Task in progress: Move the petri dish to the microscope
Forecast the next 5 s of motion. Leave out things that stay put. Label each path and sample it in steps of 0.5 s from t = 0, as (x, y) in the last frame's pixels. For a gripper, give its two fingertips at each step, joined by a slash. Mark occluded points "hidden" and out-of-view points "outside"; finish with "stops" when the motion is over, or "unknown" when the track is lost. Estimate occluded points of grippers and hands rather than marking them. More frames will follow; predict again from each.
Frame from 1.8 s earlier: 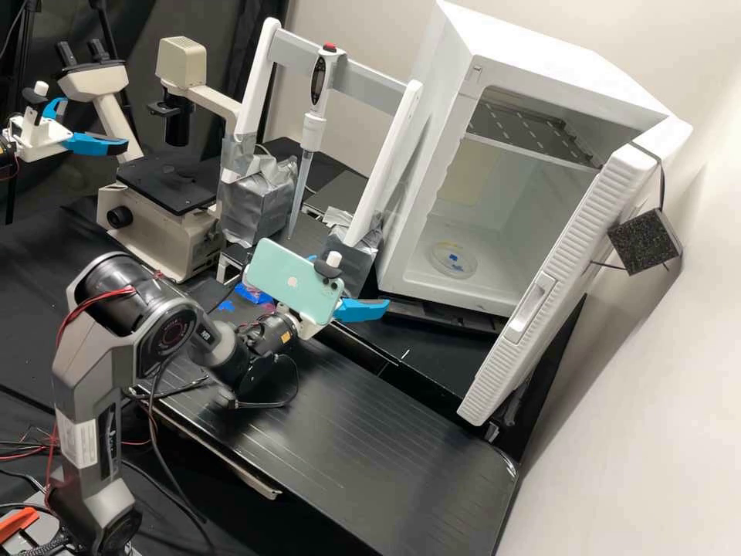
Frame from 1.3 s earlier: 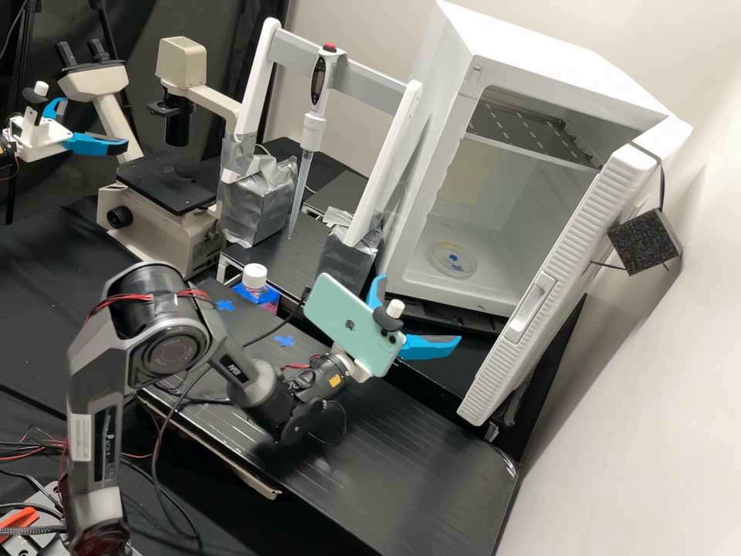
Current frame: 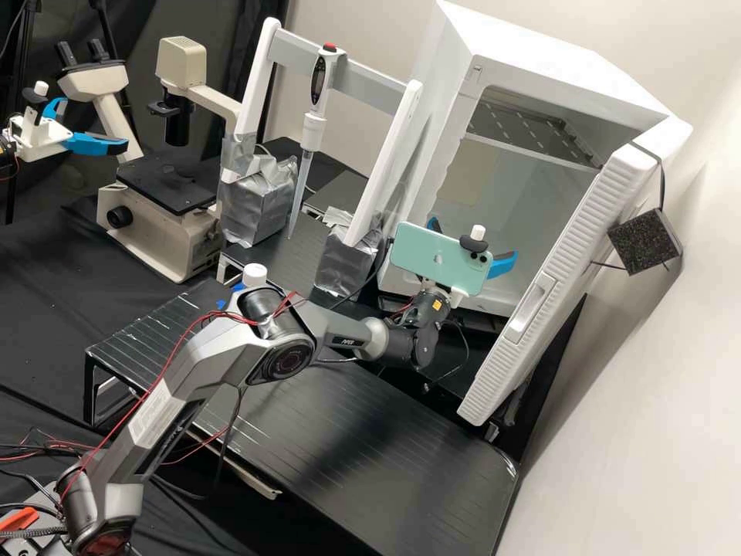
clear petri dish: hidden hidden hidden hidden hidden hidden hidden hidden (463, 286) (427, 291) (338, 268)
robot's right gripper: (515, 256)/(434, 221) (491, 258)/(413, 229) (489, 270)/(412, 241) (480, 262)/(427, 243) (484, 266)/(432, 246) (491, 269)/(438, 248) (493, 272)/(441, 251) (509, 289)/(454, 264) (498, 292)/(442, 266) (459, 302)/(400, 269) (375, 278)/(311, 253)

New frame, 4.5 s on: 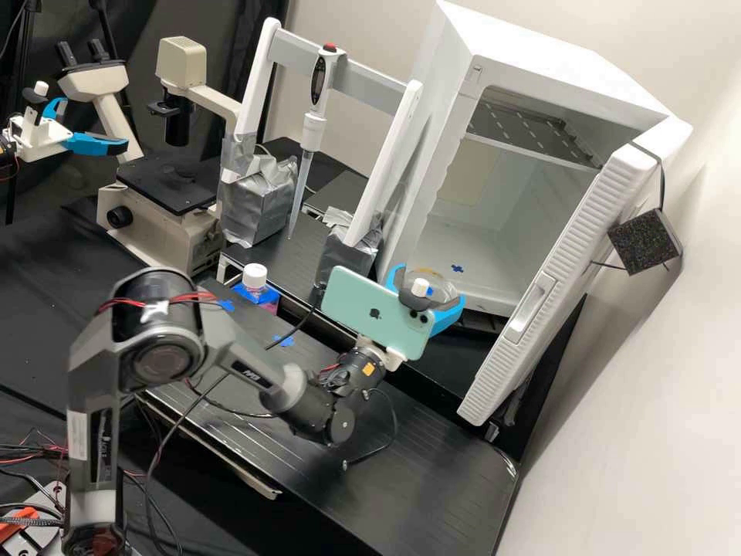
clear petri dish: (427, 291) (338, 268) (206, 212) (187, 200) (169, 189) (154, 180) hidden hidden hidden hidden hidden
robot's right gripper: (459, 302)/(400, 269) (375, 278)/(311, 253) (251, 210)/(174, 203) (208, 183)/(128, 179) (213, 197)/(137, 191) (190, 162)/(112, 162) (209, 165)/(142, 160) (200, 157)/(136, 151) (197, 171)/(137, 165) (183, 163)/(122, 157) (179, 158)/(119, 157)

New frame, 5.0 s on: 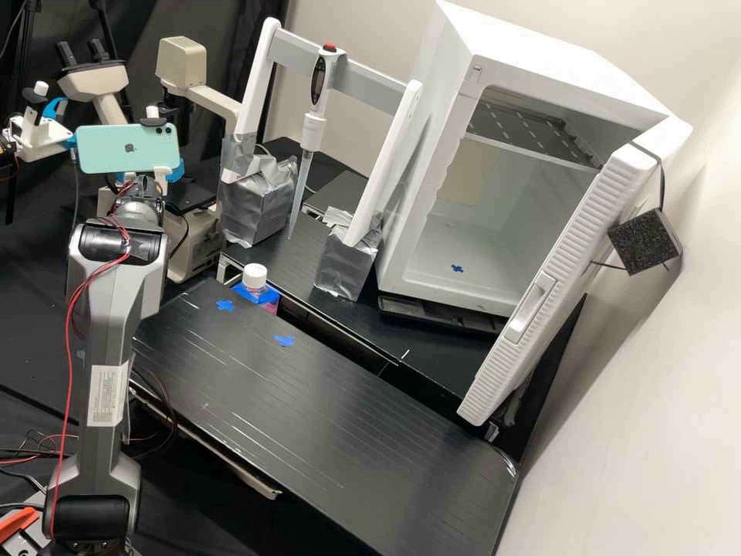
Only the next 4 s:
robot's right gripper: (179, 158)/(119, 157) (170, 159)/(110, 158) (181, 163)/(123, 162) (184, 164)/(126, 162) (202, 165)/(117, 161) (205, 170)/(121, 162) (205, 176)/(116, 163) (191, 170)/(89, 155) (284, 228)/(186, 186)

